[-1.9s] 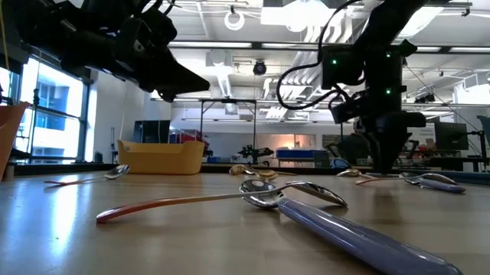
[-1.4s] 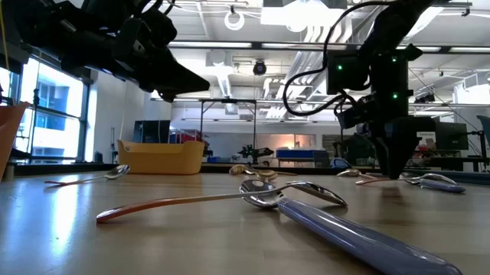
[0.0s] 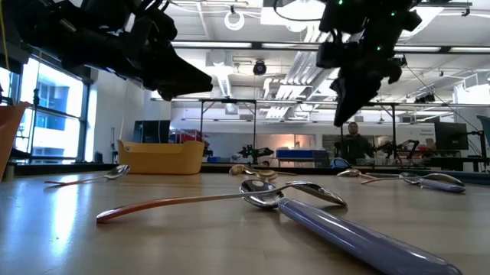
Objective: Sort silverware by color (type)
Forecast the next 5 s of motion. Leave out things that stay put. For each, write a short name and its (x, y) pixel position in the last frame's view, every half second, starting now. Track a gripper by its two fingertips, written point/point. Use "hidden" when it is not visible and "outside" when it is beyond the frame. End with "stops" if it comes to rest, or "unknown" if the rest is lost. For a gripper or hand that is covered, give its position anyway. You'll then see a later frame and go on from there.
orange-handled spoon: (413, 180) (413, 180) (413, 180) (414, 180) (413, 176) (376, 148) (310, 92) (293, 62) (283, 44) (284, 44) (267, 53)
robot's left gripper: (213, 87)/(212, 81) (211, 90)/(210, 85) (209, 97)/(207, 92) (208, 98)/(206, 93) (209, 97)/(207, 93) (210, 94)/(209, 90) (215, 71)/(213, 64) (246, 56)/(247, 50) (282, 48)/(285, 39) (291, 39)/(292, 36) (277, 61)/(277, 61)
robot's right gripper: (338, 125)/(337, 125) (385, 140)/(383, 140) (406, 174)/(397, 171) (399, 187)/(393, 183) (395, 187)/(395, 187) (369, 152)/(369, 152) (285, 76)/(285, 76) (274, 32)/(274, 33) (276, 11)/(276, 12) (276, 12)/(276, 12) (275, 30)/(272, 35)

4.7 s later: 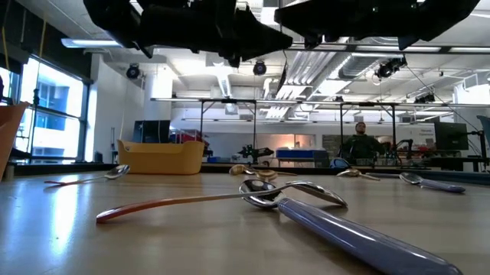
orange-handled spoon: (284, 44) (256, 58) (165, 51) (76, 28) (38, 12) (35, 3) (14, 12) hidden hidden hidden hidden
robot's left gripper: (290, 44)/(291, 44) (261, 68)/(262, 68) (178, 54)/(178, 54) (65, 42)/(65, 41) outside outside outside outside outside outside (115, 9)/(105, 2)
robot's right gripper: (276, 16)/(276, 18) (275, 30)/(274, 35) (291, 51)/(292, 51) (303, 79)/(303, 79) (311, 80)/(311, 80) (313, 79)/(313, 79) (314, 80)/(314, 80) (315, 83)/(315, 83) (316, 85)/(316, 85) (317, 86)/(317, 86) (329, 103)/(329, 103)

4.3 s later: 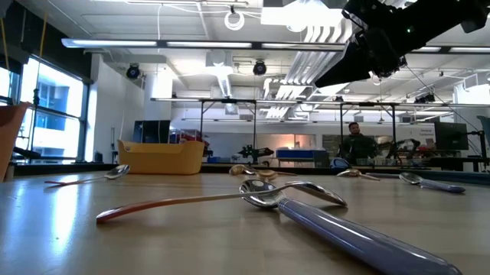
robot's left gripper: outside outside (172, 54)/(168, 54) (254, 126)/(255, 133) (291, 92)/(291, 91) (283, 69)/(283, 68) (263, 49)/(263, 49) (240, 79)/(240, 79) (237, 76)/(237, 76) (234, 76)/(234, 76) (225, 74)/(225, 74)
robot's right gripper: (317, 86)/(317, 86) (323, 95)/(323, 95) (342, 111)/(342, 111) (339, 90)/(339, 90) (317, 78)/(317, 78) (298, 63)/(298, 63) (300, 69)/(300, 69) (315, 103)/(315, 103) (363, 143)/(365, 142) (368, 167)/(369, 167) (367, 158)/(368, 157)

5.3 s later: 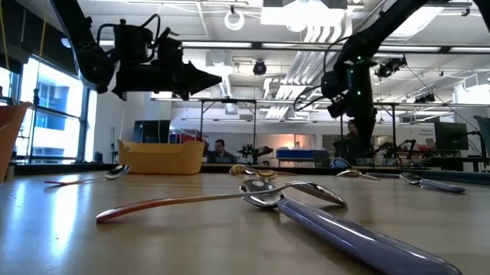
robot's right gripper: (365, 147)/(366, 146) (369, 161)/(369, 160) (368, 169)/(368, 167) (370, 160)/(370, 158) (353, 157)/(356, 157) (343, 160)/(344, 159) (378, 144)/(379, 144) (386, 161)/(391, 161) (374, 162)/(387, 162) (377, 167)/(389, 166) (379, 168)/(390, 166)

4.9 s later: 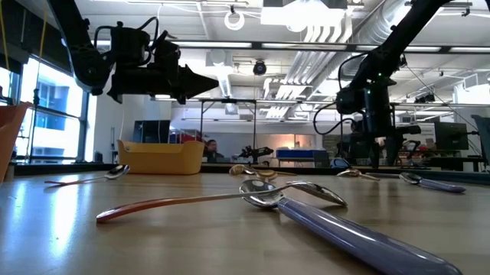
teal bin: (484, 139) (484, 139) (487, 112) hidden hidden hidden hidden hidden hidden hidden hidden
robot's right gripper: (378, 168)/(390, 167) (368, 157)/(374, 156) (369, 170)/(371, 168) (374, 169)/(375, 169) (378, 173)/(378, 172) (380, 177)/(380, 177) (378, 171)/(378, 171) (364, 162)/(364, 162) (358, 166)/(358, 166) (362, 157)/(368, 158) (360, 164)/(368, 165)

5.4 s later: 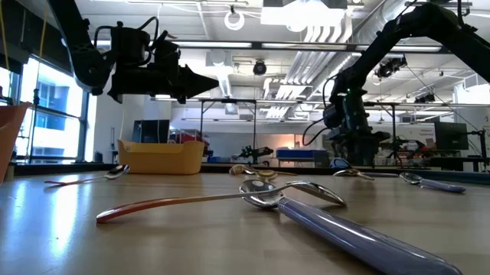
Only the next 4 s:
tan-handled spoon: (354, 174) (354, 174) (354, 174) (354, 174) (353, 174) (343, 175) (327, 176) stops
purple-handled spoon: (371, 174) (371, 174) (371, 174) (371, 174) (370, 174) (361, 174) (341, 175) stops
robot's left gripper: (218, 83)/(218, 83) (218, 83)/(218, 83) (218, 89)/(218, 89) (216, 89)/(216, 89) (216, 89)/(216, 89) stops
robot's right gripper: (364, 164)/(371, 164) (358, 144)/(361, 145) (351, 153)/(351, 153) (356, 163)/(363, 162) (357, 181)/(365, 181) (350, 183)/(350, 183) (328, 176)/(334, 177) (330, 162)/(335, 161) (335, 176)/(337, 172)

